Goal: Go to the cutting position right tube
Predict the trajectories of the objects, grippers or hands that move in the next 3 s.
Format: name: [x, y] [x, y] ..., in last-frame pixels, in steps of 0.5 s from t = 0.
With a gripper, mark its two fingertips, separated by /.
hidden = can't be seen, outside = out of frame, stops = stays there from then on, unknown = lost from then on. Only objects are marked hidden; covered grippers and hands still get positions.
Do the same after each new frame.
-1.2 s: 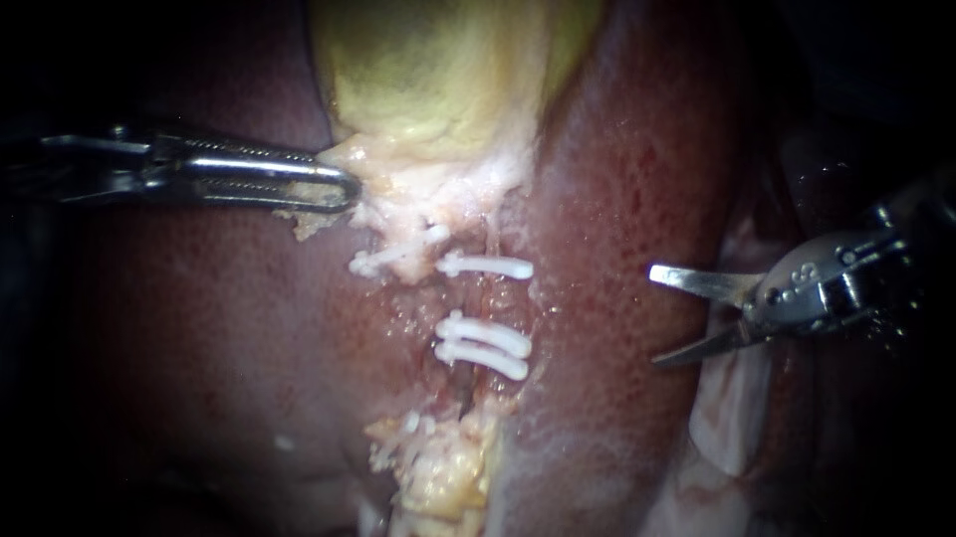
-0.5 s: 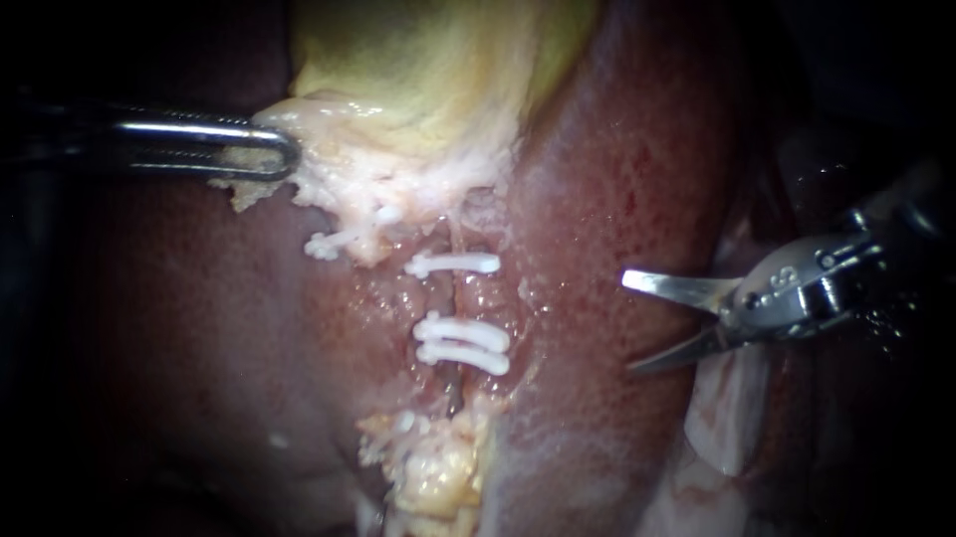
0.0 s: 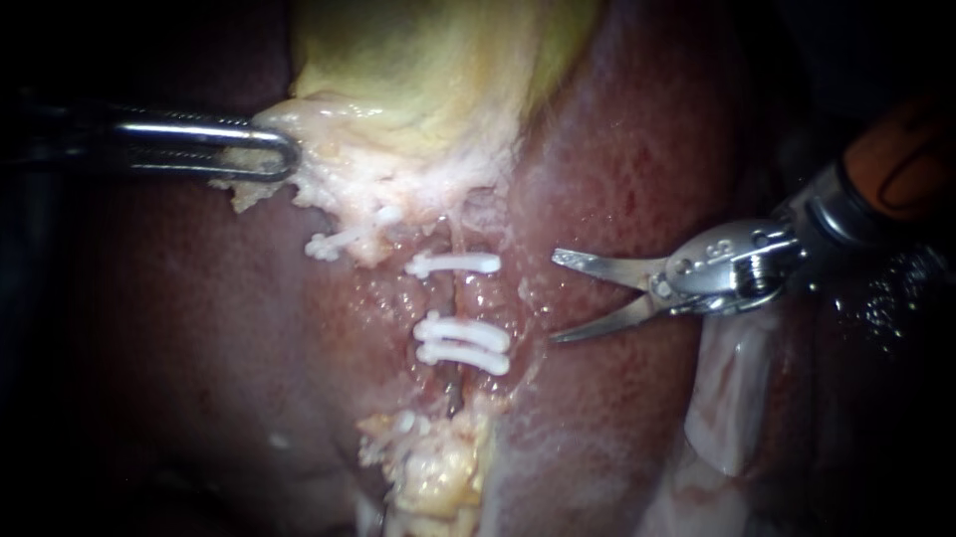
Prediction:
thin tube with white clips: [457, 310] [457, 310] [457, 310] [457, 310] [448, 314] [440, 319] [444, 325]
right gripper: [553, 255]/[550, 339] [515, 276]/[515, 348] [477, 287]/[475, 355] [439, 298]/[434, 362] [386, 310]/[392, 370] [343, 310]/[356, 375] [342, 316]/[356, 386]

